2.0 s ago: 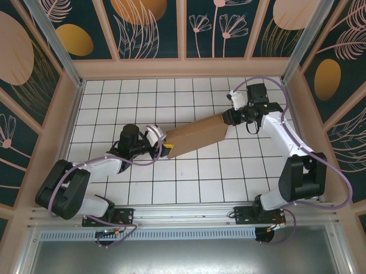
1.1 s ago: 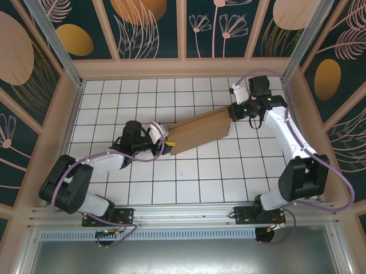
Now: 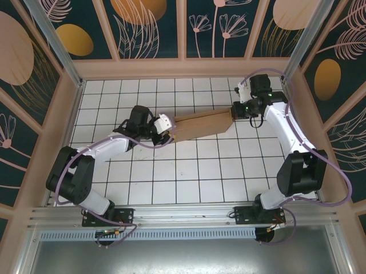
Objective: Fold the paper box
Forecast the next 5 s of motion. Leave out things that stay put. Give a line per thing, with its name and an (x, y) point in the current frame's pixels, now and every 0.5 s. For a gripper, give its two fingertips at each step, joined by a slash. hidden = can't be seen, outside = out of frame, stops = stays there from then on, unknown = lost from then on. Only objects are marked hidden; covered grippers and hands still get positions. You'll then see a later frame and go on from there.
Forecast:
robot's left gripper: (170, 125)/(174, 135) (170, 124)/(176, 136) (168, 121)/(177, 137) (158, 120)/(172, 134) (156, 105)/(165, 110) (156, 113)/(163, 116) (163, 115)/(164, 115) (166, 114)/(166, 114) (168, 107)/(168, 107) (165, 113)/(165, 113) (165, 114)/(167, 114)

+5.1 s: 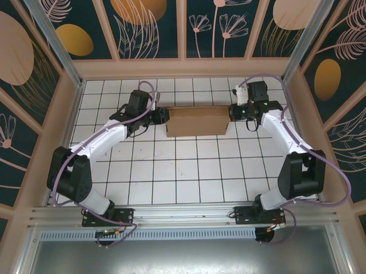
robot's left gripper: (163, 115)/(168, 115) (157, 107)/(173, 104) (158, 118)/(171, 112) (159, 120)/(171, 114) (160, 119)/(172, 113) (159, 113)/(171, 108) (162, 112)/(166, 110) (164, 110)/(166, 109) (166, 108)/(167, 108) (158, 113)/(171, 109) (147, 112)/(162, 107)
robot's right gripper: (230, 113)/(230, 113) (227, 113)/(227, 113) (226, 112)/(226, 112) (220, 114)/(229, 112) (218, 111)/(231, 110) (221, 112)/(227, 112) (220, 111)/(229, 112) (224, 110)/(229, 111) (227, 110)/(229, 111) (223, 111)/(234, 114) (218, 95)/(234, 90)

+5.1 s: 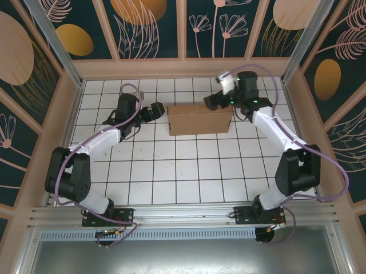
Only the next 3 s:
brown cardboard box: (200, 119) (200, 119) (201, 122) (200, 124) (199, 126) stops
robot's left gripper: (147, 114)/(162, 108) (146, 121)/(161, 115) (146, 121)/(161, 116) (139, 120)/(155, 114) (134, 122)/(149, 115) (111, 112)/(131, 110) (96, 129)/(116, 126)
robot's right gripper: (206, 98)/(221, 89) (188, 120)/(191, 103) (188, 122)/(189, 112) (186, 123)/(189, 113) (180, 134)/(186, 114) (227, 116)/(246, 111) (245, 126)/(264, 128)

